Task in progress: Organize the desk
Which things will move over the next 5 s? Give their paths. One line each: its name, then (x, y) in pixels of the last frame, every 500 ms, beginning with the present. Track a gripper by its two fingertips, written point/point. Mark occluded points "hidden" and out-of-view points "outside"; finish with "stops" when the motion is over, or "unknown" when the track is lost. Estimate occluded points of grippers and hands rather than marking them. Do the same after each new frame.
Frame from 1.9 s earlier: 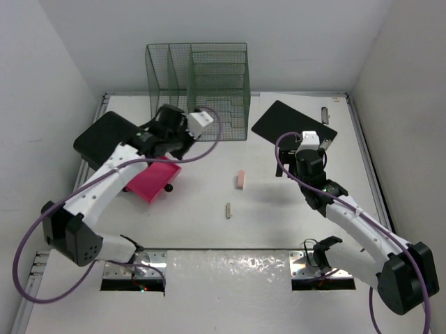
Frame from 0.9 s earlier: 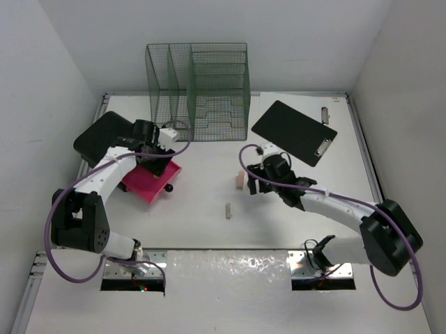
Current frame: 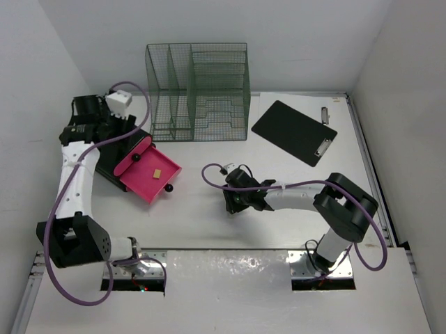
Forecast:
long beige eraser: (229, 210) hidden hidden hidden hidden hidden (135, 176) stops
pink drawer with black knob: (148, 174) (148, 174) (148, 174) (148, 174) (148, 174) (148, 174) (148, 174) (148, 174) (148, 174) (148, 174) (140, 168)
robot's left gripper: (111, 132)/(128, 138) (84, 135)/(103, 138) (70, 142)/(89, 143) (73, 143)/(92, 144) (74, 145)/(93, 146) (76, 145)/(94, 146) (77, 143)/(95, 145) (75, 139)/(93, 139) (72, 134)/(90, 134) (71, 131)/(89, 131) (71, 129)/(89, 130)
robot's right gripper: (228, 208)/(232, 206) (217, 182)/(217, 182) (144, 164)/(144, 164) (132, 169)/(132, 169) (134, 173)/(135, 167) (137, 180)/(139, 168) (143, 181)/(149, 165) (169, 191)/(177, 178) (169, 194)/(178, 184) (167, 194)/(175, 186) (160, 183)/(166, 178)

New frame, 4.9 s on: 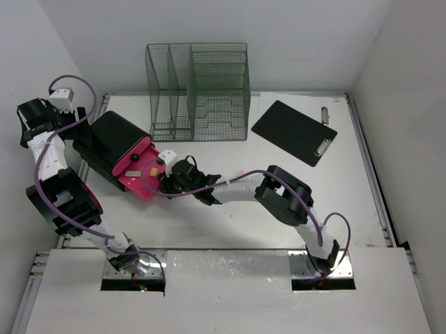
pink drawer with black knob: (145, 171) (127, 159) (122, 155) stops
pink drawer with black knob: hidden (126, 161) (126, 161) (126, 161) (126, 161) (126, 161) (126, 161) (126, 161) (126, 161) (128, 163) (142, 173)
robot's right gripper: (162, 186)/(168, 180) (141, 166)/(146, 162) (137, 161)/(142, 158) (145, 168)/(155, 162) (137, 165)/(146, 159) (143, 173)/(156, 164) (141, 172)/(151, 165) (142, 173)/(149, 168) (142, 174)/(147, 172) (143, 172)/(147, 170) (160, 184)/(164, 181)

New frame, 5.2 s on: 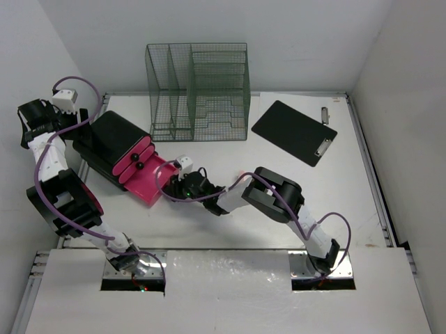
pink mini stapler: (240, 180) hidden hidden hidden hidden (204, 161) (146, 166) (146, 168) hidden hidden hidden
robot's right gripper: (167, 188)/(171, 186) (176, 190)/(190, 180) (229, 171)/(249, 165) (239, 187)/(254, 183) (238, 181)/(244, 179) (204, 163)/(206, 161) (149, 172)/(151, 169) (151, 171)/(152, 168) (160, 176)/(161, 172) (157, 169)/(158, 165) (155, 174)/(159, 163)

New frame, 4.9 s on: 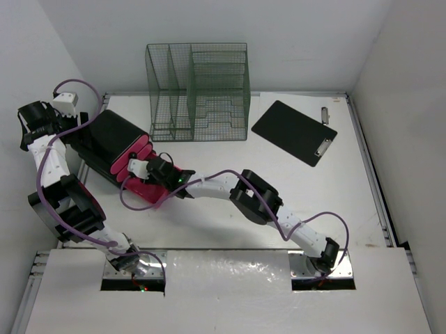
pink mini stapler: hidden hidden (149, 179) (149, 179) (148, 178) (140, 172) hidden hidden hidden hidden hidden
pink drawer with black knob: (151, 178) (151, 178) (151, 179) (151, 179) (149, 178) (139, 171) (128, 161) stops
robot's left gripper: (71, 134)/(89, 135) (71, 133)/(89, 135) (71, 133)/(89, 135) (71, 130)/(89, 131) (71, 129)/(88, 131) (70, 129)/(88, 130) (70, 128)/(88, 130) (70, 128)/(88, 130) (69, 129)/(87, 131) (72, 131)/(90, 132) (97, 116)/(116, 121)
robot's right gripper: (157, 172)/(160, 163) (147, 188)/(148, 178) (150, 186)/(153, 177) (171, 191)/(178, 180) (178, 191)/(183, 186) (160, 184)/(164, 180) (145, 171)/(149, 168) (151, 171)/(155, 168) (165, 163)/(172, 159) (212, 161)/(226, 151) (315, 134)/(331, 141)

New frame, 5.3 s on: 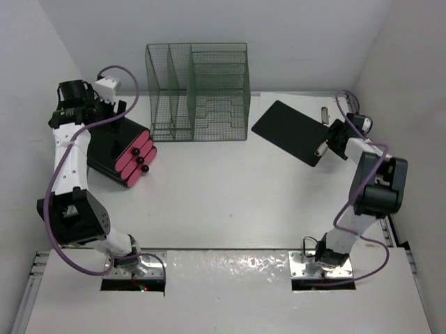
black clipboard: (295, 133) (295, 133) (294, 135) (291, 139) (286, 148) (283, 151) (282, 152) (282, 152) (281, 152) (277, 154) (274, 155)
robot's left gripper: (105, 119)/(123, 124) (108, 119)/(125, 125) (111, 117)/(128, 123) (129, 118)/(146, 127) (212, 137)/(221, 154) (259, 158)/(260, 176) (271, 156)/(272, 174) (272, 157)/(273, 175) (271, 163)/(270, 181) (282, 163)/(279, 185) (288, 164)/(286, 180)
robot's right gripper: (323, 141)/(336, 151) (322, 141)/(332, 148) (322, 147)/(327, 149) (321, 152)/(322, 153) (319, 154)/(321, 155) (317, 156)/(317, 156) (312, 161)/(326, 166) (313, 161)/(322, 164) (315, 163)/(318, 164) (310, 166)/(313, 167) (309, 163)/(312, 164)

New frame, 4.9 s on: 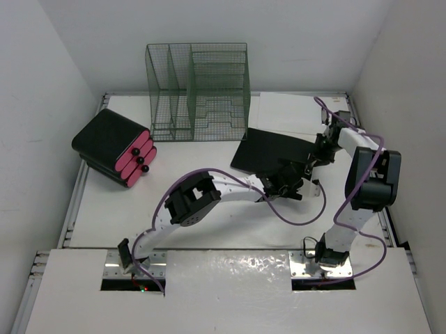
black clipboard: (274, 155) (275, 154) (271, 156) (271, 151) (270, 146) (278, 124) (279, 104) (212, 42) (132, 45) (141, 47) (153, 53)
robot's left gripper: (287, 163)/(285, 182) (287, 171)/(287, 171) (285, 170)/(285, 170) (287, 156)/(287, 156) (288, 143)/(288, 143) (280, 113)/(280, 113) (282, 93)/(282, 93) (225, 16)/(225, 16) (114, 3)/(114, 3) (134, 17)/(134, 17) (148, 30)/(148, 30)
robot's right gripper: (309, 163)/(312, 164) (311, 160)/(314, 162) (333, 143)/(358, 152) (351, 144)/(377, 157) (346, 148)/(371, 161) (345, 146)/(370, 159) (344, 146)/(369, 158) (339, 148)/(363, 160) stops

